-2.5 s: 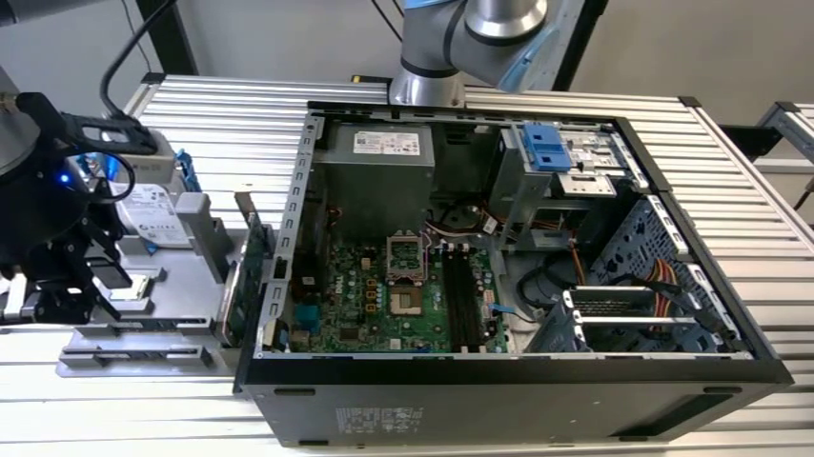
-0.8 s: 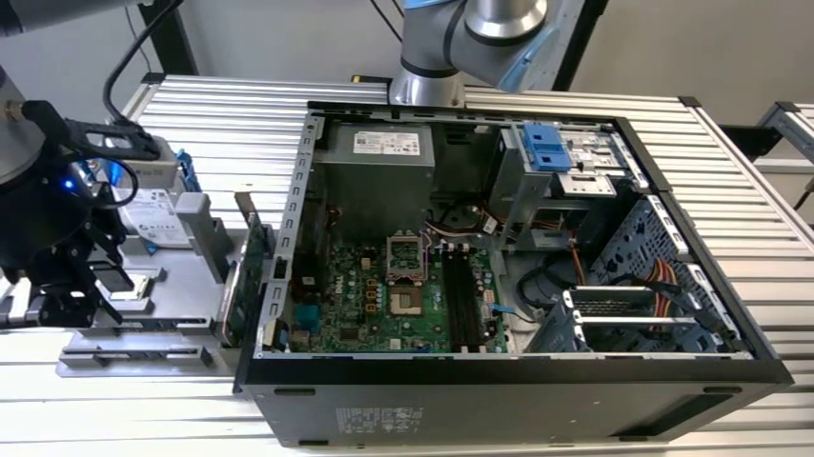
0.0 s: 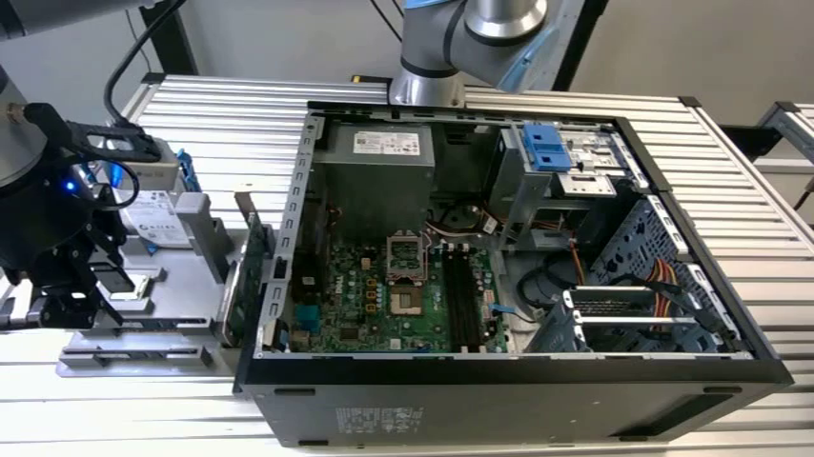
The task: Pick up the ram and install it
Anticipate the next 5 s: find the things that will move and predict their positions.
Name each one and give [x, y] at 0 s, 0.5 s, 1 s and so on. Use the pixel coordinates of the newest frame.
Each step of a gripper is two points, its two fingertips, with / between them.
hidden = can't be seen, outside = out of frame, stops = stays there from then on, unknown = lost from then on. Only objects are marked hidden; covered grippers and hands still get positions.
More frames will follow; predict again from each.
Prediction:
gripper: [125, 261]/[95, 344] [125, 262]/[96, 345] [125, 265]/[96, 348] [120, 268]/[90, 350] [123, 270]/[89, 352] [124, 270]/[88, 353] [124, 271]/[89, 353] [124, 274]/[88, 357] [125, 283]/[89, 367] [128, 288]/[93, 372] [129, 294]/[94, 377]

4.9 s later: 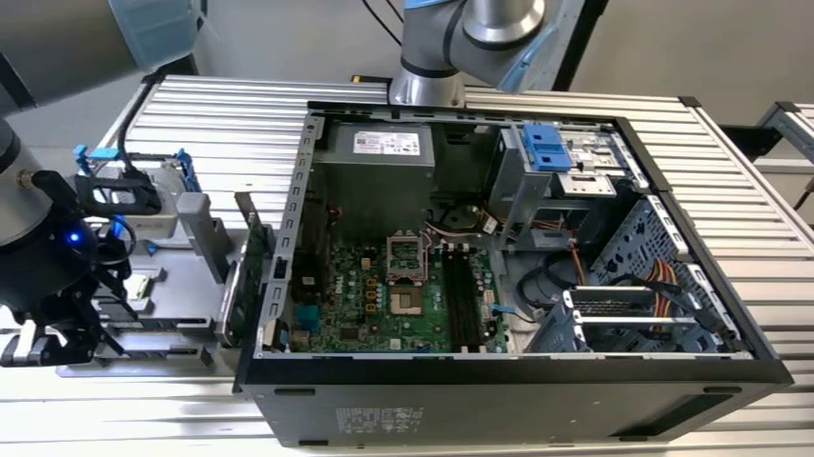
gripper: [129, 293]/[94, 376] [129, 298]/[94, 380] [132, 303]/[98, 384] [135, 308]/[104, 388] stops

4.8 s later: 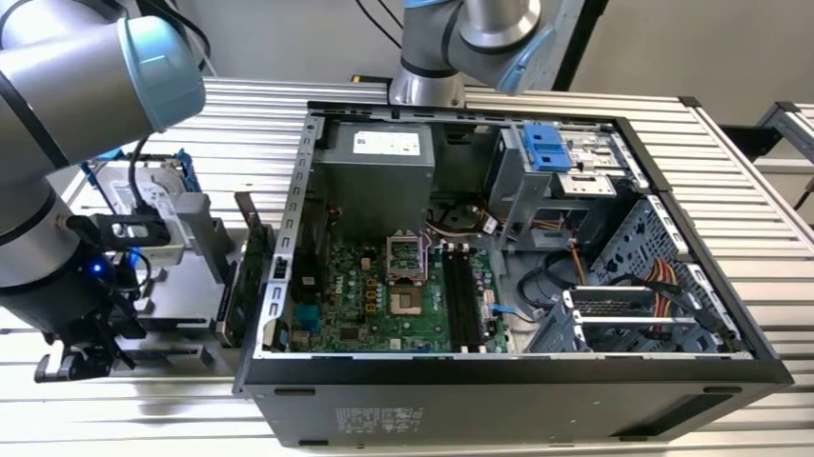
RAM stick: [136, 354] [136, 354] [136, 354] [136, 353] [136, 351] [136, 350] [135, 350] [133, 348] [129, 345] [126, 342] [124, 341]
gripper: [137, 312]/[109, 388] [138, 311]/[110, 388] [137, 311]/[109, 387] [129, 351]/[129, 351] [128, 351]/[128, 351] [128, 351]/[128, 351] [128, 350]/[128, 350] [125, 348]/[125, 348] [121, 344]/[121, 344] stops

